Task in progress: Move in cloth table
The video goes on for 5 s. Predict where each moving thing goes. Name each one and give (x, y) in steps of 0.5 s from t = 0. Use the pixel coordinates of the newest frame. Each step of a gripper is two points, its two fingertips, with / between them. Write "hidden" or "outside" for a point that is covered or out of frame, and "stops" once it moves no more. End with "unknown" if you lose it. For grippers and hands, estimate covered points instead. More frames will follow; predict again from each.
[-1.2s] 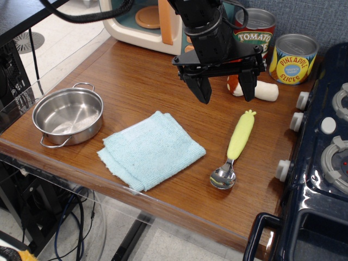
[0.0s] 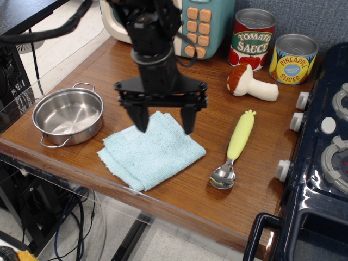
light blue cloth: (151, 151) (151, 151) (153, 147) (159, 135) (161, 113) (158, 95) (127, 81) (101, 73) stops
black robot gripper: (142, 132)/(188, 134) (129, 151)/(173, 153) (125, 159)/(167, 161) (136, 147)/(174, 147) (140, 122)/(177, 122) (138, 102)/(172, 100) (107, 90)/(140, 86) (83, 83)/(115, 77) (83, 76)/(116, 69) (83, 62)/(116, 54) (82, 54)/(117, 46)

